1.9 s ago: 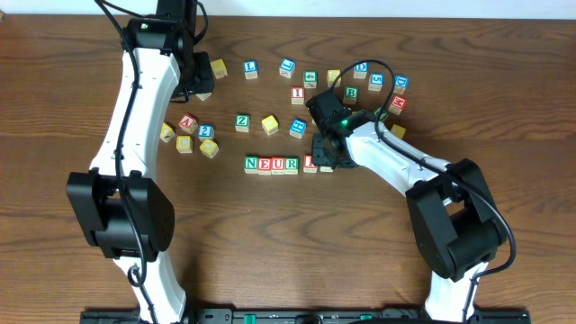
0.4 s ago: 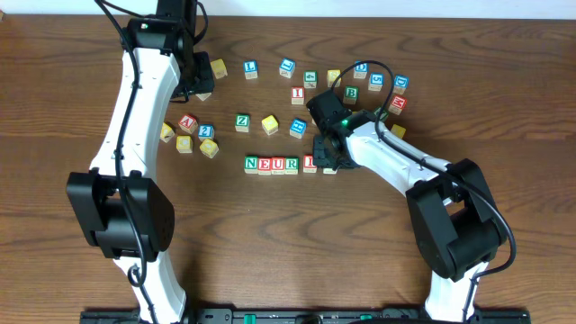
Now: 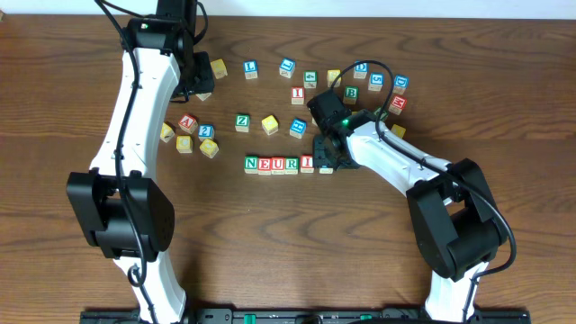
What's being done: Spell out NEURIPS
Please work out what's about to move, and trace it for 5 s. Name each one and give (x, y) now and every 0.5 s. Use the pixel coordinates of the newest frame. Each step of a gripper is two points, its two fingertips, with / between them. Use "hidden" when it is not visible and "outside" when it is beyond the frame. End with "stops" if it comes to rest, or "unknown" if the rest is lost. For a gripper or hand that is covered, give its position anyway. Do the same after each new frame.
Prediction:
robot's left gripper: (178, 87)/(199, 85) (178, 87)/(199, 85) (178, 87)/(199, 85) (178, 87)/(199, 85) (178, 87)/(199, 85) (178, 87)/(199, 85) (178, 87)/(199, 85) (178, 87)/(199, 85) (179, 85)/(199, 83) (179, 83)/(199, 81) (169, 76)/(190, 74)
robot's right gripper: (320, 158)/(342, 158) (319, 158)/(341, 158) (321, 150)/(345, 151) (323, 158)/(346, 159) (322, 157)/(345, 157) (321, 146)/(347, 146) (342, 81)/(372, 83) (350, 79)/(381, 81) (351, 78)/(382, 80) (346, 78)/(376, 82) (316, 87)/(343, 93)

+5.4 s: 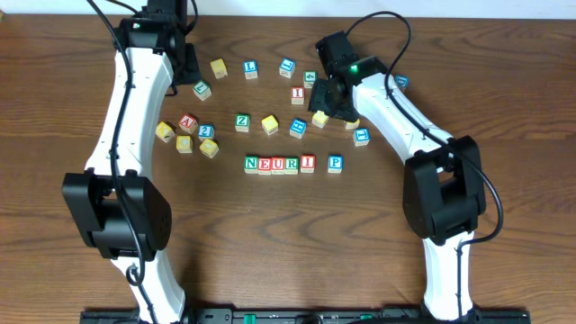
yellow S block: (320, 118) (320, 119) (320, 121) (333, 121) (345, 132) (357, 161) (356, 167) stops
robot's right gripper: (316, 104)/(339, 111) (313, 110)/(334, 116) (317, 113)/(327, 116) (323, 122)/(332, 123) (352, 119)/(363, 119) (352, 153)/(361, 154) (350, 159)/(360, 160) (344, 156)/(358, 157) (344, 154)/(359, 154) (358, 143)/(374, 144) (368, 164)/(378, 165)

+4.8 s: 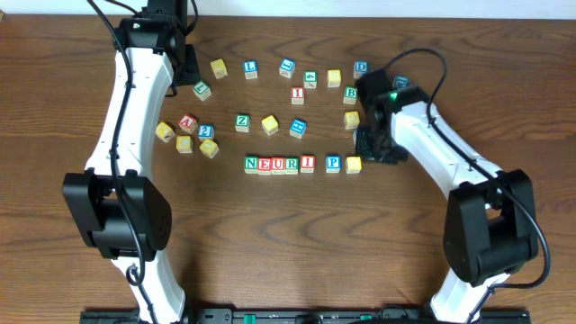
blue P block: (333, 164) (333, 164) (333, 164) (332, 164) (329, 164) (325, 164) (318, 164) (313, 163) stops
yellow S block: (353, 165) (352, 165) (347, 164) (345, 163) (342, 163) (338, 163) (331, 164) stops
robot's right gripper: (370, 158)/(381, 159) (363, 167)/(373, 169) (358, 166)/(370, 167) (357, 159)/(369, 159) (352, 159)/(364, 160) (347, 158)/(359, 159) (339, 161)/(351, 163) (335, 158)/(352, 160) (337, 163)/(355, 166) (345, 138)/(351, 138) (344, 142)/(348, 143)

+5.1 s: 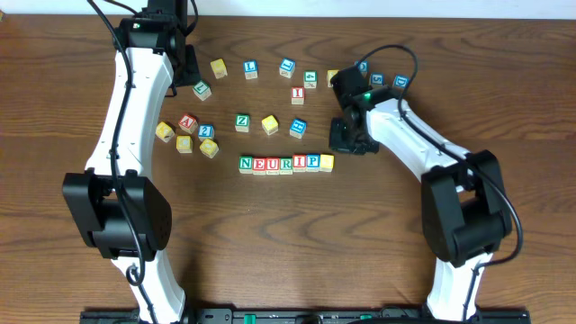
robot's right gripper: (344, 148)/(347, 148) (335, 151)/(340, 151) (332, 150)/(337, 150) (341, 154)/(341, 154) (339, 155)/(339, 155) (335, 152)/(335, 152) (334, 151)/(335, 151) (342, 158)/(343, 158) (344, 162)/(345, 162) (337, 156)/(339, 156) (332, 157)/(334, 157)

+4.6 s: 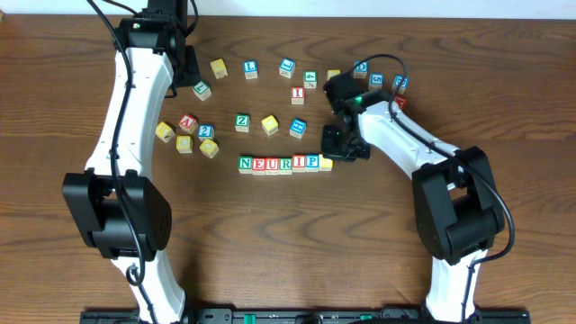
robot's right gripper: (334, 156)/(335, 156) (335, 158)/(337, 158) (334, 137)/(336, 137) (302, 121)/(304, 121) (286, 130)/(286, 130) (290, 143)/(290, 143) (291, 144)/(291, 144) (289, 151)/(289, 151) stops

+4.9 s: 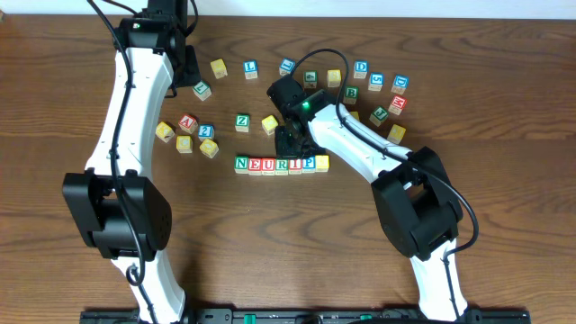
robot's left gripper: (158, 78)/(179, 76) (152, 71)/(174, 69) (130, 66)/(156, 63) (129, 72)/(155, 69) (114, 74)/(169, 67) stops
robot's right gripper: (292, 153)/(292, 153) (299, 128)/(300, 128) (351, 91)/(365, 91) (401, 91)/(439, 96) (399, 93)/(452, 101) (402, 96)/(459, 105) (424, 137)/(485, 146) (448, 146)/(513, 159) (481, 144)/(546, 157) (440, 167)/(491, 173) (426, 179)/(473, 184)

